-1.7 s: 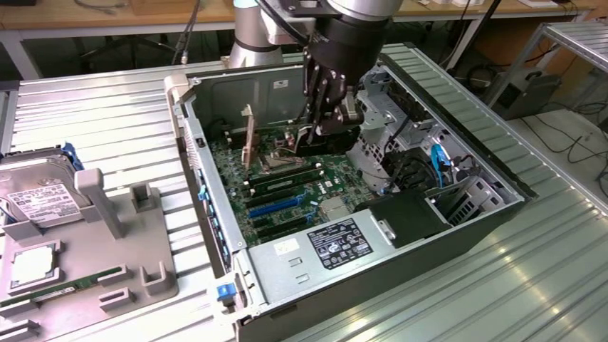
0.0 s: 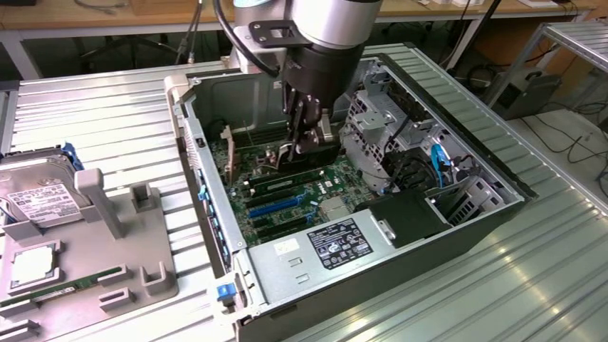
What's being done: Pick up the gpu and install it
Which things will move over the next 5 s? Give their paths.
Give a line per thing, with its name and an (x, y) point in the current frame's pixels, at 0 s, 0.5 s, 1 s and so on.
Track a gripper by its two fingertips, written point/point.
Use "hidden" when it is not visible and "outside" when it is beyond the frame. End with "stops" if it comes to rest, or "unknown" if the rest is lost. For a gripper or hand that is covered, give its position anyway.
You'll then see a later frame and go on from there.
graphics card with metal bracket: (289, 159) (285, 167) (281, 181) (276, 196) stops
gripper: (291, 151)/(294, 160) (289, 156)/(293, 165) (285, 177)/(289, 185) (276, 189)/(280, 198) (279, 192)/(283, 201) (278, 194)/(282, 202) (278, 195)/(281, 203) (277, 195)/(281, 204) (277, 192)/(282, 204) (278, 185)/(284, 197) (279, 184)/(283, 192)

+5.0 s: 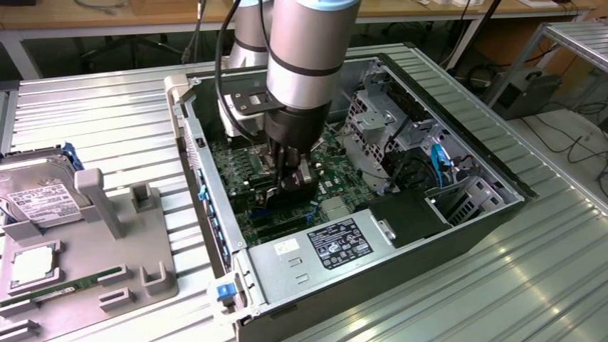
gripper: (279, 184)/(283, 192) (279, 186)/(279, 187) (274, 183)/(274, 184) (269, 184)/(269, 184) stops

